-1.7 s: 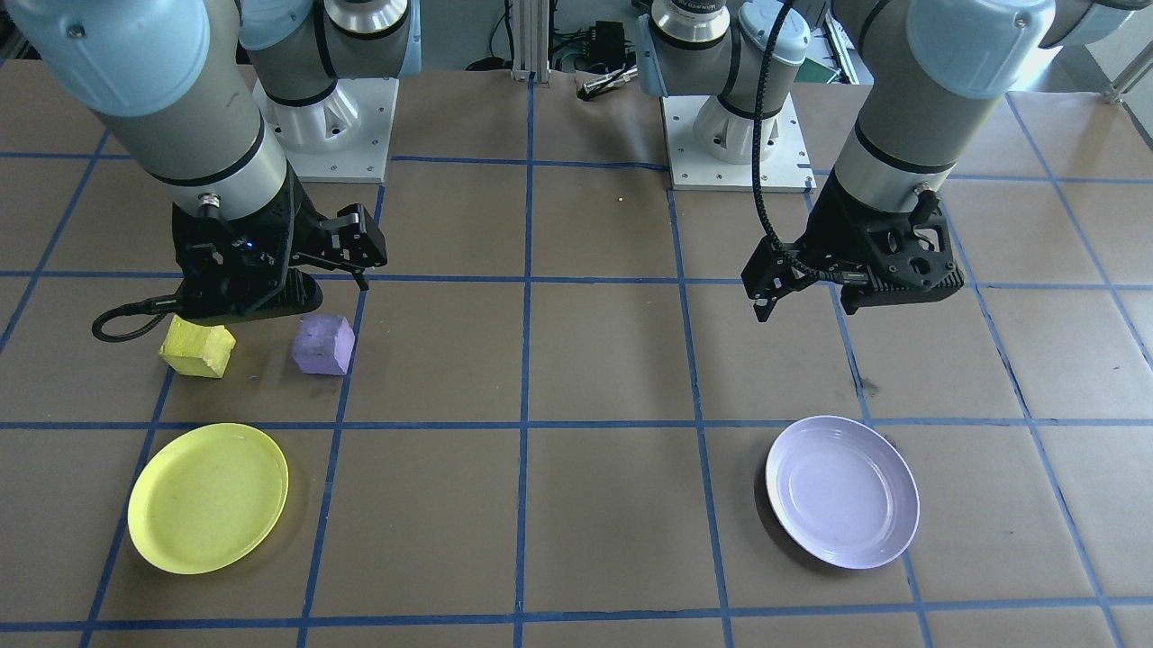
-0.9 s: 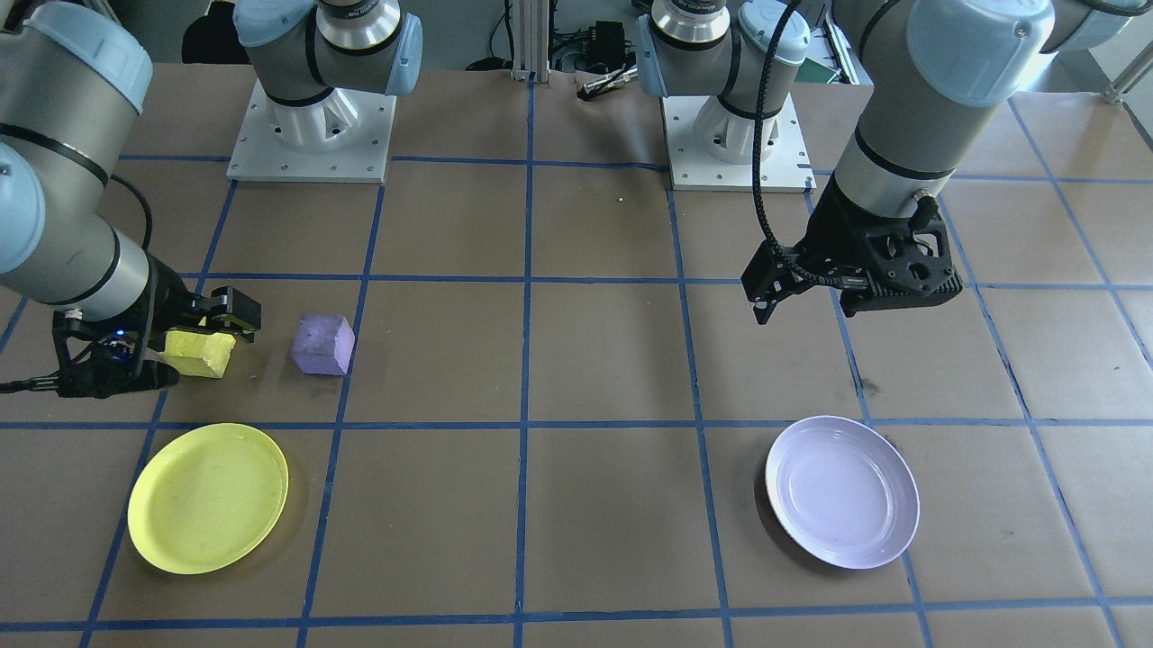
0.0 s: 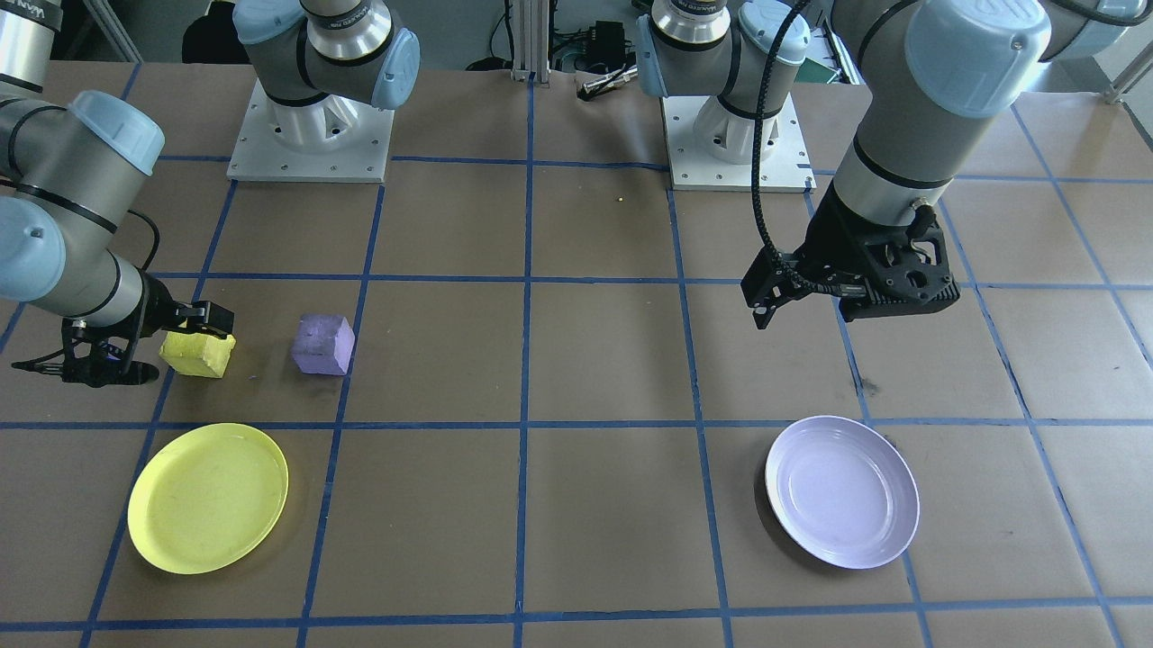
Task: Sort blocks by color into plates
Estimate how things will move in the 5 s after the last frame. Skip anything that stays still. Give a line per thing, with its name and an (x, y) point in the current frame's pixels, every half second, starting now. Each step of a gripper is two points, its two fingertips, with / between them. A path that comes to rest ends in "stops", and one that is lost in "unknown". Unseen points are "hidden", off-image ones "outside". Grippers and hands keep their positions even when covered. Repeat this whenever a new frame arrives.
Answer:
yellow block: (198, 347) (198, 350) (197, 382) (196, 440) (197, 480) (204, 482) stops
robot's right gripper: (222, 331)/(153, 328) (210, 337)/(203, 337) (199, 345)/(196, 345) (190, 414)/(171, 415) (238, 465)/(162, 470) (275, 411)/(197, 418) (360, 348)/(290, 352) (333, 345)/(262, 344) (354, 341)/(286, 337) (344, 334)/(309, 332) (337, 339)/(329, 338)

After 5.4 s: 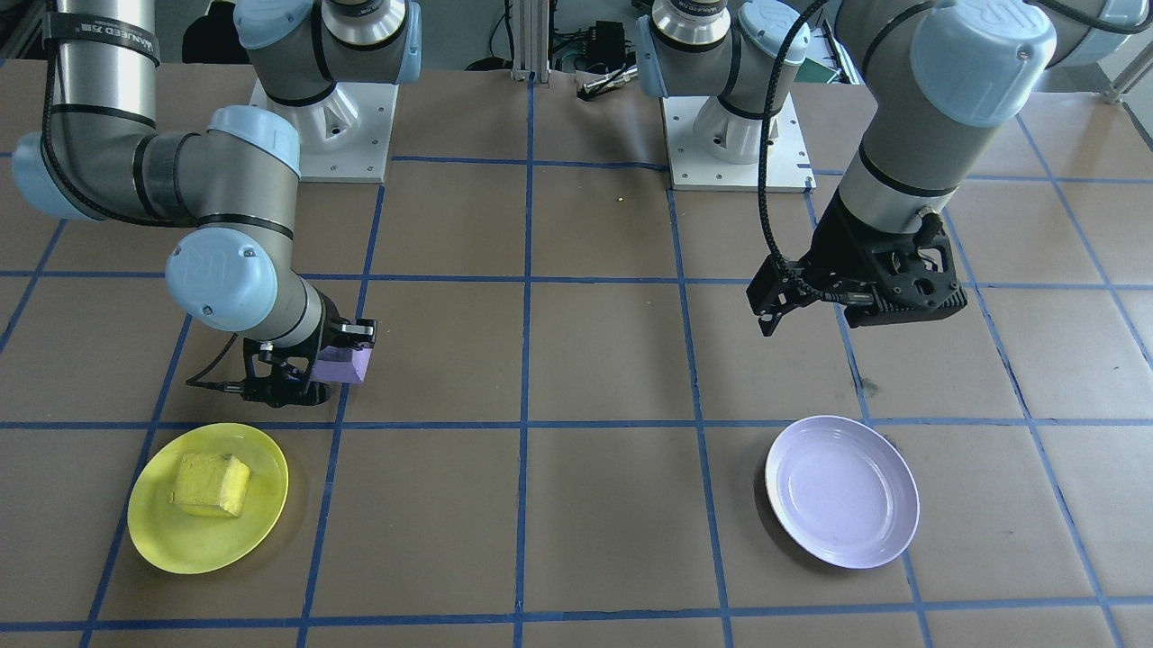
purple block: (340, 356) (456, 341) (566, 326) (567, 332) (568, 335) (568, 335) (568, 335) (568, 338) (569, 342) (569, 346) (647, 374)
robot's left gripper: (847, 320)/(767, 328) (846, 323)/(766, 331) (851, 314)/(770, 321) (847, 316)/(767, 324) (814, 324)/(737, 330) (670, 316)/(596, 313) (623, 314)/(555, 307) (609, 314)/(545, 306) (581, 333)/(558, 330) (568, 336)/(568, 336) (591, 327)/(591, 327)
robot's right gripper: (349, 341)/(341, 340) (499, 330)/(488, 329) (596, 312)/(532, 312) (603, 325)/(539, 327) (517, 346)/(445, 359) (365, 324)/(276, 338) (338, 173)/(242, 185) (331, 177)/(231, 187) (317, 182)/(215, 191) (305, 193)/(198, 202) (310, 205)/(206, 212)

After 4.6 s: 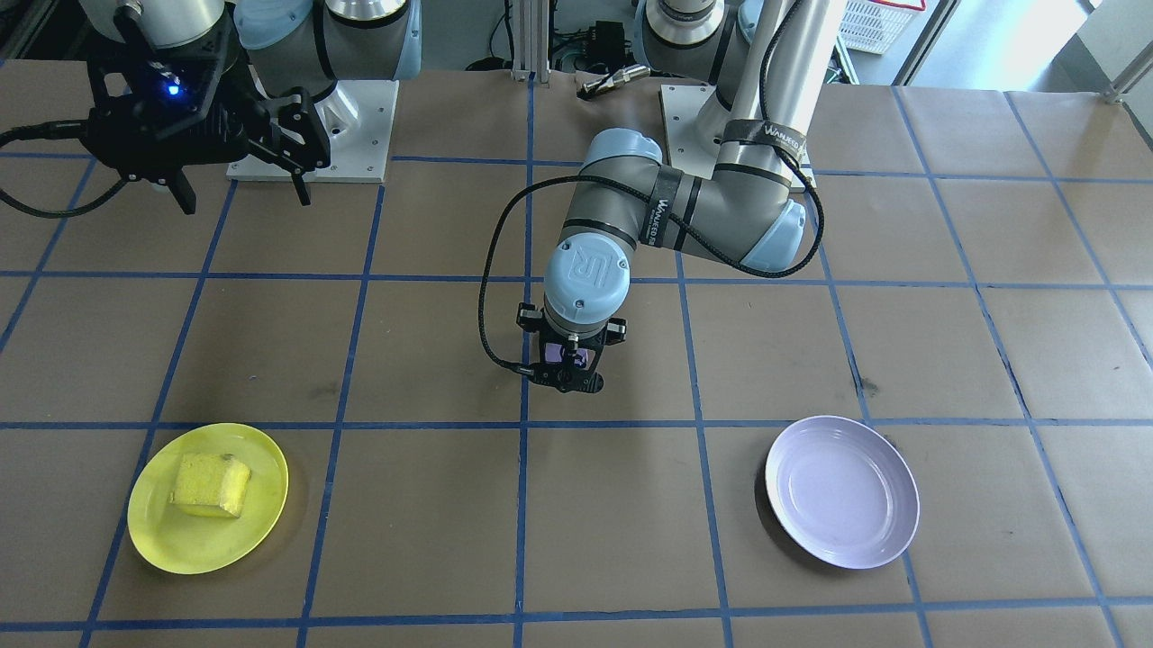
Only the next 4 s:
purple block: (569, 347) (675, 384) (780, 421) (852, 467) (870, 495) (870, 503) stops
robot's left gripper: (568, 335)/(568, 335) (613, 333)/(613, 333) (768, 403)/(768, 403) (875, 467)/(870, 467) (913, 490)/(843, 487) (920, 474)/(848, 473) (911, 405)/(831, 413) (875, 337)/(787, 345) (843, 297)/(753, 302)
robot's right gripper: (303, 199)/(196, 207) (312, 209)/(209, 216) (312, 213)/(210, 220) stops

